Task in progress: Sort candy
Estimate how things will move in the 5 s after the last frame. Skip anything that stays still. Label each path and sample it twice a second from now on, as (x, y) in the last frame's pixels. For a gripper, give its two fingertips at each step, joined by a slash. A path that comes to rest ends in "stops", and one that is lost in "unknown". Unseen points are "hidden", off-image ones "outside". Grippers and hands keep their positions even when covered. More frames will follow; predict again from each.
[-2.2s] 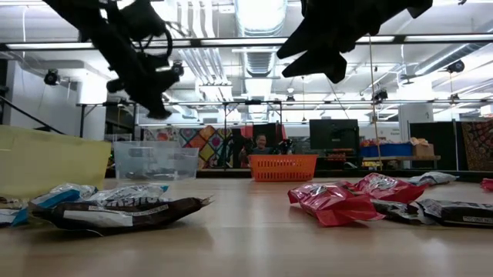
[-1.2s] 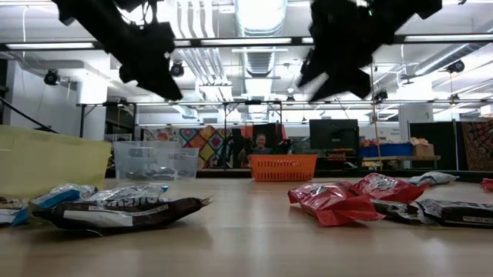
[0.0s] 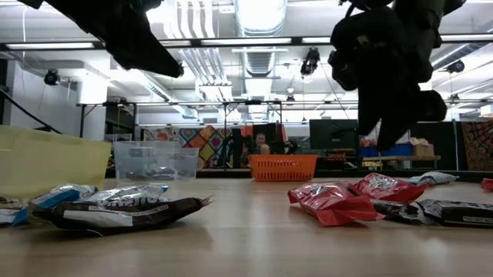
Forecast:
red KitKat packet: (389, 189) (389, 189) (393, 188) (350, 168) (308, 148) (289, 152) hidden hidden hidden hidden hidden
robot's right gripper: (367, 132)/(382, 146) (372, 171)/(386, 174) (370, 186)/(373, 186) (318, 138)/(318, 138) (280, 110)/(281, 110) (288, 146)/(291, 145) (281, 125)/(289, 126) (350, 126)/(353, 129) (405, 143)/(393, 142) (429, 171)/(413, 168) (415, 188)/(406, 185)

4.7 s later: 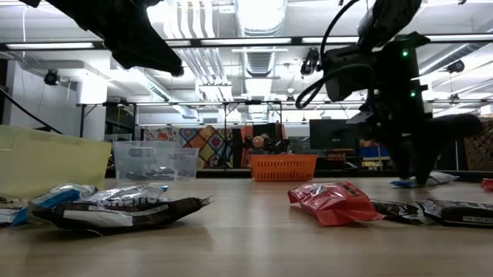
white and blue candy packet: (414, 182) (406, 180) (299, 120) (262, 82) (225, 44) (185, 21) (130, 56) (74, 92) hidden hidden hidden
robot's left gripper: (179, 70)/(178, 64) (180, 67)/(180, 61) (183, 55)/(180, 45) (179, 24)/(171, 8) (209, 20)/(198, 3) outside (122, 63)/(121, 61) (20, 120)/(19, 120) (32, 130)/(23, 133) (85, 111)/(76, 112) (106, 102)/(97, 101)
robot's right gripper: (424, 181)/(409, 177) (401, 185)/(400, 184) (298, 119)/(298, 119) outside outside outside (201, 50)/(201, 62) (206, 59)/(206, 73) (227, 60)/(228, 77) (322, 129)/(332, 135) (470, 150)/(475, 144)

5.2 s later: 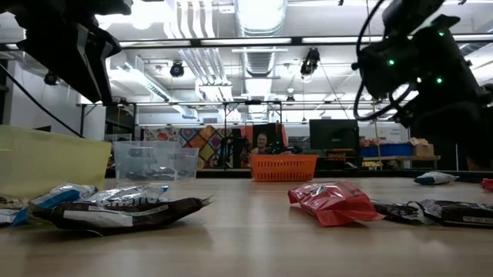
red candy packet: (490, 185) hidden hidden hidden (312, 124) (294, 143) (282, 158) hidden hidden hidden hidden
robot's left gripper: (106, 102)/(97, 101) (112, 101)/(103, 100) (113, 101)/(105, 101) (130, 86)/(121, 85) (125, 63)/(113, 57) (139, 59)/(132, 54) (142, 58)/(138, 53) (141, 60)/(138, 54) (141, 61)/(140, 53) (152, 94)/(152, 85) (168, 94)/(174, 87)
robot's right gripper: (491, 160)/outside (487, 172)/outside outside (440, 164)/(440, 164) (280, 90)/(280, 90) (266, 129)/(267, 129) (268, 145)/(269, 145) (262, 137)/(273, 140) (251, 112)/(262, 116) (240, 85)/(247, 93) (240, 82)/(246, 90)

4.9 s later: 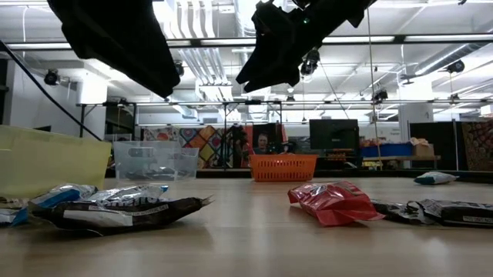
white and blue candy packet: (127, 196) (127, 196) (127, 196) (127, 196) (127, 196) (125, 197) (125, 196) (125, 196) (131, 175) (139, 149) (146, 123)
robot's left gripper: (168, 94)/(174, 86) (147, 118)/(158, 112) (148, 138)/(167, 131) (141, 163)/(160, 156) (131, 184)/(148, 179) (138, 184)/(143, 183) (168, 149)/(168, 149) (141, 141)/(145, 137) (133, 183)/(147, 177) (147, 193)/(150, 193) (161, 145)/(161, 145)

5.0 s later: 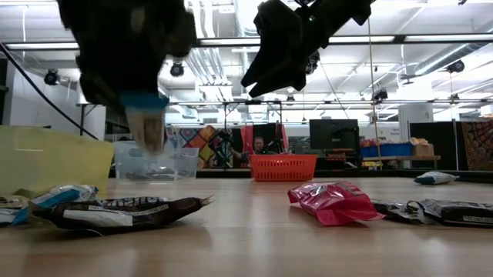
white and blue candy packet: (146, 123) (76, 120) hidden hidden hidden hidden hidden hidden hidden hidden hidden
brown Hershey's packet: (461, 213) (461, 213) (461, 213) (461, 213) (461, 213) (461, 213) (459, 212) (450, 165) (325, 113) (224, 95) (201, 124)
brown and silver candy packet: (394, 211) (394, 211) (394, 211) (394, 211) (394, 211) (394, 211) (392, 211) (374, 208) (370, 207) stops
robot's left gripper: (161, 145)/(161, 145) (80, 96)/(80, 96) (68, 120)/(67, 122) (133, 74)/(124, 69) (139, 71)/(129, 67) (141, 69)/(131, 66) (144, 66)/(134, 62) (145, 65)/(135, 61) (147, 31)/(138, 23) (127, 30)/(121, 23) (113, 29)/(109, 21)
robot's right gripper: (245, 85)/(251, 94) (246, 86)/(252, 95) (247, 84)/(253, 95) (296, 63)/(302, 91) (485, 98)/(454, 122) outside/(468, 149) outside/(472, 219) outside (311, 86)/(310, 86) (214, 98)/(215, 98) (167, 118)/(169, 118)

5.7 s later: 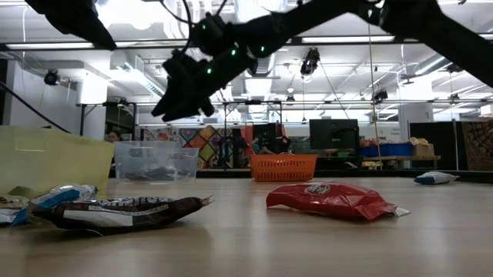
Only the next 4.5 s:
brown Hershey's packet: (119, 215) (119, 215) (119, 215) (119, 215) (119, 215) (119, 215) (124, 203) (144, 163) (172, 125) (189, 102)
robot's left gripper: (113, 48)/(109, 42) (110, 61)/(104, 54) (122, 67)/(115, 61) (137, 57)/(130, 51) (138, 30)/(131, 21) (140, 30)/(133, 22) (140, 32)/(133, 25) (137, 21)/(130, 12) (123, 4)/outside (117, 25)/(111, 20)
robot's right gripper: (157, 114)/(165, 119) (179, 86)/(184, 96) (260, 92)/(254, 107) (264, 122)/(251, 129) (204, 145)/(195, 149) (189, 219)/(182, 215) (186, 217)/(184, 216) (197, 141)/(195, 144) (197, 92)/(198, 93) (200, 106)/(201, 106)

